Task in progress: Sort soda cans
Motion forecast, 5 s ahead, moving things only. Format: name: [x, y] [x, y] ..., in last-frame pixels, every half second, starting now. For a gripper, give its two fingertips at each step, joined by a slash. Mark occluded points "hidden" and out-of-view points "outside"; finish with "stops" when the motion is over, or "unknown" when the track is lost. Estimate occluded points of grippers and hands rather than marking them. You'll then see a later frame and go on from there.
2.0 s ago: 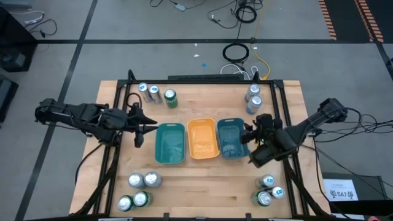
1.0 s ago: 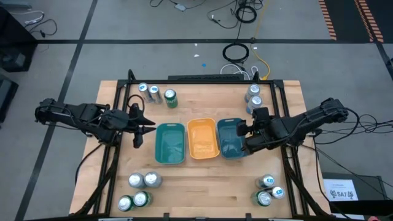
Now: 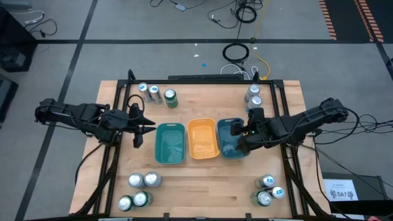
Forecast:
robot's right gripper: [232, 120]/[248, 119] [234, 106]/[251, 106] [249, 99]/[265, 99] [248, 102]/[264, 102] [251, 104]/[261, 104] [248, 99]/[259, 99] [227, 117]/[238, 114] [228, 129]/[239, 125] [223, 129]/[234, 126] stops

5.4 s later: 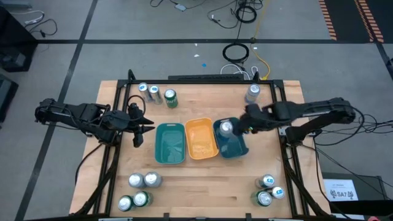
silver and light blue can: [252, 94] [252, 94] [252, 94] [252, 94] [254, 94] [257, 100] [255, 117] [244, 135] [239, 134] [235, 133] [235, 133]
robot's right gripper: [236, 130]/[249, 128] [251, 117]/[266, 117] [251, 94]/[265, 95] [247, 89]/[261, 90] [249, 91]/[259, 91] [258, 93]/[269, 93] [252, 114]/[263, 113] [240, 134]/[251, 131] [234, 133]/[244, 129] [231, 132]/[243, 127] [234, 130]/[246, 125]

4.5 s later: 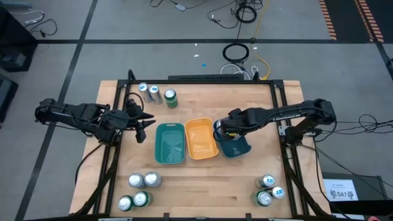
robot's left gripper: [154, 117]/[156, 121] [154, 117]/[156, 121] [154, 117]/[156, 120] [154, 116]/[156, 120] [153, 114]/[157, 118] [152, 107]/[159, 113] [140, 92]/[150, 96] [139, 81]/[149, 83] [138, 85]/[148, 86] [137, 88]/[146, 89] [136, 88]/[144, 88]
robot's right gripper: [231, 132]/[243, 127] [234, 130]/[246, 125] [245, 133]/[258, 126] [256, 148]/[267, 139] [259, 163]/[268, 155] [263, 159]/[272, 149] [257, 151]/[267, 143] [254, 148]/[264, 143] [253, 149]/[263, 143] stops

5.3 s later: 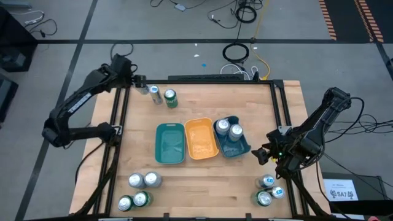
slim blue and silver can: [140, 87] [144, 87] [154, 102] [167, 119] [170, 131] [165, 131] hidden hidden hidden hidden hidden
robot's left gripper: [131, 80]/[140, 80] [133, 82]/[138, 82] [145, 95]/[150, 96] [161, 113]/[168, 115] [160, 127]/[168, 128] [156, 123]/[166, 124] stops
robot's right gripper: [252, 151]/[262, 145] [252, 152]/[261, 145] [251, 155]/[259, 147] [251, 160]/[259, 150] [252, 162]/[259, 151] stops

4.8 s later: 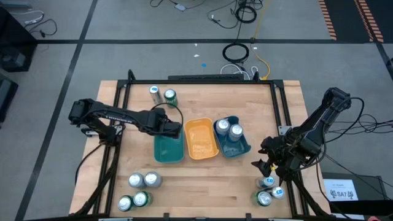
slim blue and silver can: [156, 95] [156, 95] [156, 95] hidden [156, 95] [156, 95] [156, 95] [156, 95] [153, 91] [163, 94] [178, 117]
robot's left gripper: [157, 125]/[167, 125] [154, 126]/[167, 127] [150, 114]/[163, 116] [141, 98]/[155, 98] [146, 82]/[158, 85] [148, 83]/[160, 85] [150, 86]/[161, 89] [148, 90]/[159, 92] [146, 88]/[155, 90] [150, 86]/[157, 88] [174, 113]/[181, 119]
robot's right gripper: [251, 163]/[258, 152] [251, 163]/[258, 152] [251, 163]/[258, 152] [249, 159]/[256, 149] [247, 155]/[255, 146] [247, 154]/[255, 147] [247, 154]/[255, 147] [247, 154]/[255, 147] [247, 154]/[255, 147] [246, 156]/[254, 147] [248, 161]/[255, 151]

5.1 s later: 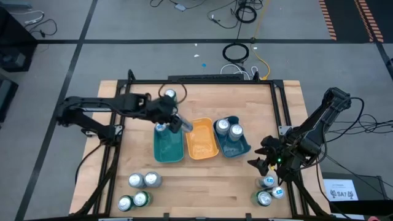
slim blue and silver can: [182, 122] [174, 125] hidden hidden hidden hidden hidden hidden hidden hidden hidden
robot's left gripper: [174, 116]/[181, 121] [169, 117]/[177, 123] [170, 118]/[178, 125] [170, 118]/[178, 124] [170, 118]/[178, 124] [170, 118]/[178, 124] [170, 121]/[178, 127] [170, 121]/[177, 129] stops

